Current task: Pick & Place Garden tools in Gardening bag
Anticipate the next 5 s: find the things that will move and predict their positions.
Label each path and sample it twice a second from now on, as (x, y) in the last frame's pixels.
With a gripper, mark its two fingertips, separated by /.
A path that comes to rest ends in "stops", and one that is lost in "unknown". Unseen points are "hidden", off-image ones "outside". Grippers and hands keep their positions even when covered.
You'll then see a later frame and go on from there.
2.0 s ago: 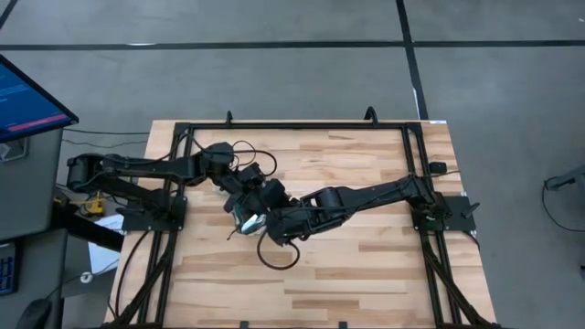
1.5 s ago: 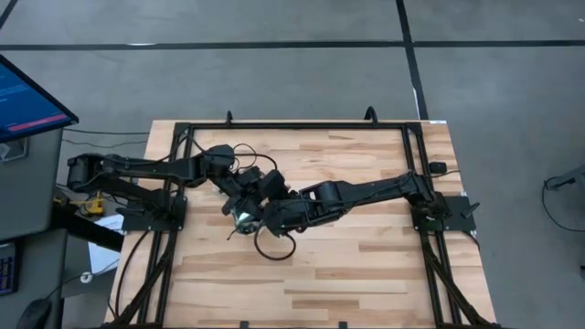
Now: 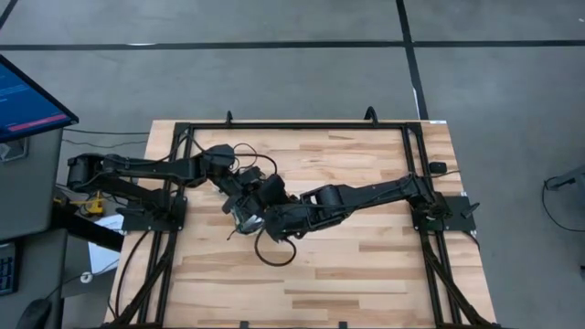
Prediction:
small wooden-handled garden trowel: hidden (272, 208) (275, 194) (267, 186) (258, 177) (251, 171) (250, 171) (250, 171) (247, 160) (244, 146) (241, 132)
robot's left gripper: (268, 216)/(267, 218) (268, 216)/(267, 218) (276, 202)/(274, 204) (259, 183)/(256, 187) (251, 179)/(249, 184) (262, 177)/(260, 181) (261, 175)/(259, 180) (261, 175)/(259, 180) (239, 164)/(234, 177) (188, 178)/(183, 184) (182, 195)/(182, 195)
robot's right gripper: (273, 206)/(267, 198) (286, 204)/(279, 190) (304, 177)/(314, 159) (263, 187)/(272, 166) (244, 178)/(249, 156) (239, 174)/(244, 152) (238, 174)/(243, 155) (240, 168)/(241, 162) (271, 135)/(273, 129) (238, 115)/(238, 111) (231, 124)/(230, 121)

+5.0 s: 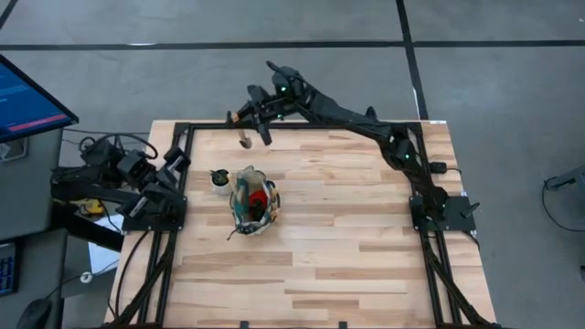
small wooden-handled garden trowel: (241, 132) (260, 134) (279, 136) (271, 140) (257, 144) (248, 145) (247, 141) (247, 147) (246, 154) (246, 157) (245, 159)
robot's left gripper: (182, 195)/(182, 195) (182, 196)/(182, 196) (185, 192)/(185, 192) (200, 194)/(200, 194) stops
robot's right gripper: (231, 124)/(230, 121) (241, 134)/(240, 131) (285, 125)/(285, 121) (256, 131)/(255, 128) (242, 145)/(241, 143) (244, 134)/(244, 131) (243, 134)/(242, 131) (243, 128)/(243, 126) (237, 148)/(237, 145) stops

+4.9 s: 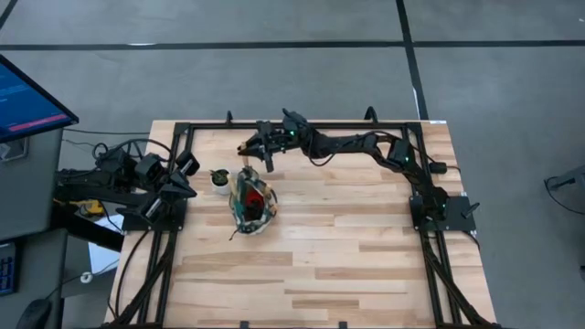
small wooden-handled garden trowel: (245, 160) (245, 158) (243, 160) (243, 164) (245, 166) (247, 171) (246, 175) (245, 170) (243, 161) (242, 156) (242, 164)
robot's right gripper: (238, 150)/(238, 148) (235, 146)/(234, 143) (236, 155)/(235, 152) (234, 155)/(234, 152) (235, 159)/(235, 156) (237, 163)/(237, 160) (238, 169)/(237, 166) (236, 162)/(236, 159) (232, 151)/(232, 147) (235, 146)/(235, 142) (233, 157)/(232, 154)

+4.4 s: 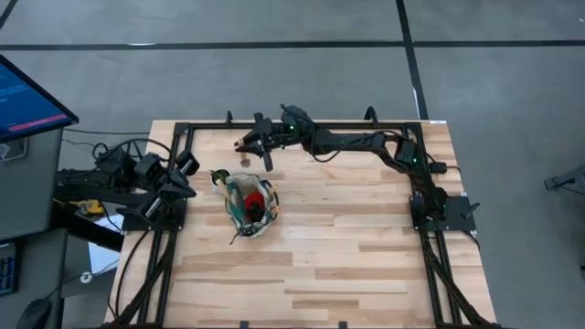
small wooden-handled garden trowel: (242, 154) (241, 164) (243, 166) (244, 172) (247, 175) (247, 169) (241, 164) stops
robot's right gripper: (235, 149)/(234, 145) (234, 155)/(234, 152) (234, 159)/(234, 156) (235, 164)/(235, 161) (238, 168)/(238, 165) (238, 160)/(238, 157) (233, 157)/(232, 154) (234, 158)/(233, 155) (230, 156)/(230, 152) (233, 161)/(233, 157) (231, 160)/(230, 157)

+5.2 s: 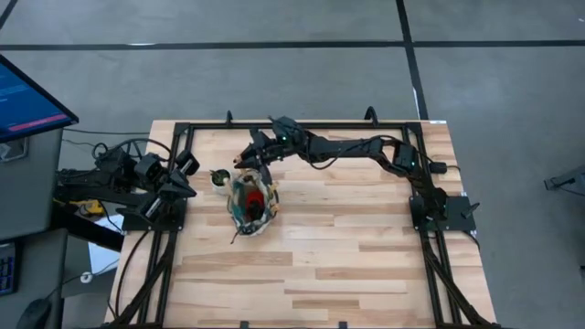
small wooden-handled garden trowel: (243, 172) (243, 170) (243, 171) (244, 174) (246, 177) (251, 175) (256, 174) (255, 178) (254, 182) (253, 187) (250, 189)
patterned gardening bag: (252, 203) (255, 212) (256, 217) stops
robot's right gripper: (234, 165)/(233, 162) (235, 176)/(233, 173) (237, 153)/(236, 150) (236, 169)/(235, 166) (235, 172)/(234, 169) (232, 173)/(232, 169) (250, 164)/(250, 161) (249, 168)/(249, 165) (246, 176)/(246, 173) (246, 179)/(246, 176) (245, 187)/(245, 177)

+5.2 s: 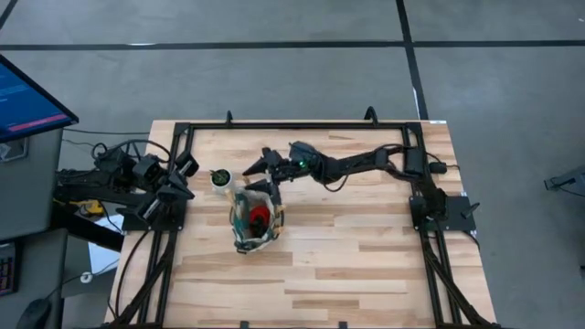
robot's left gripper: (194, 196)/(194, 196) (185, 182)/(185, 182) (187, 194)/(187, 194) (210, 205)/(210, 205) (222, 215)/(222, 215) stops
robot's right gripper: (244, 187)/(243, 174) (288, 158)/(283, 140) (348, 161)/(348, 145) (362, 172)/(362, 158) (357, 180)/(356, 166) (355, 180)/(354, 166) (376, 161)/(376, 146) (352, 171)/(354, 159) (352, 188)/(356, 178) stops

